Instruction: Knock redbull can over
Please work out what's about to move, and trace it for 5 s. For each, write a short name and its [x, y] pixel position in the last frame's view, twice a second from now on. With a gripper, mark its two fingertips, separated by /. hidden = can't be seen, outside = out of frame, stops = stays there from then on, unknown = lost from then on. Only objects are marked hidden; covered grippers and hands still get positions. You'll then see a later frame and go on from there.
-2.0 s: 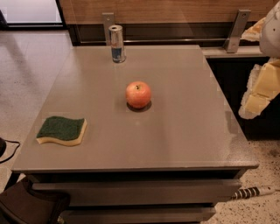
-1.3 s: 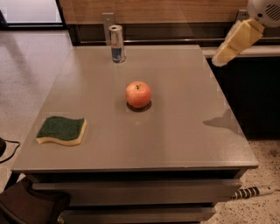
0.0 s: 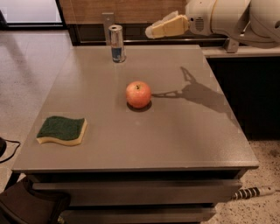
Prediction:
silver and blue Red Bull can: [117, 44] [117, 44] [117, 44] [117, 44] [117, 44] [117, 44] [117, 44] [117, 44] [115, 44] [113, 44] [111, 45]
robot gripper with yellow fingers: [147, 33]/[188, 0] [147, 33]/[187, 0] [140, 38]/[177, 3] [131, 45]/[166, 10] [122, 49]/[155, 16] [114, 51]/[146, 21] [111, 50]/[142, 25] [104, 50]/[133, 28] [101, 48]/[125, 30] [101, 45]/[117, 32] [101, 42]/[109, 34]

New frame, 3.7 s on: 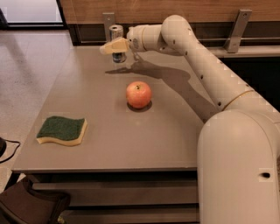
silver and blue Red Bull can: [117, 44] [115, 44] [113, 45] [112, 43] [113, 39] [119, 34] [122, 31] [127, 38] [128, 45] [126, 51] [123, 56]
robot gripper with yellow fingers: [101, 50]/[130, 29] [101, 47]/[122, 31] [101, 44]/[115, 32] [102, 41]/[110, 32] [103, 38]/[111, 28] [108, 33]/[116, 24] [111, 31]/[118, 23] [115, 40]/[122, 31] [116, 48]/[123, 38] [115, 55]/[122, 45] [113, 61]/[119, 51]

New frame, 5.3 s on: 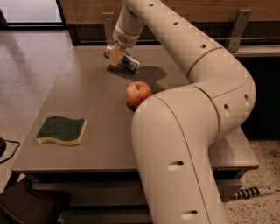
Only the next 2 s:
robot gripper with yellow fingers: [112, 64]/[117, 54] [111, 69]/[117, 58] stops

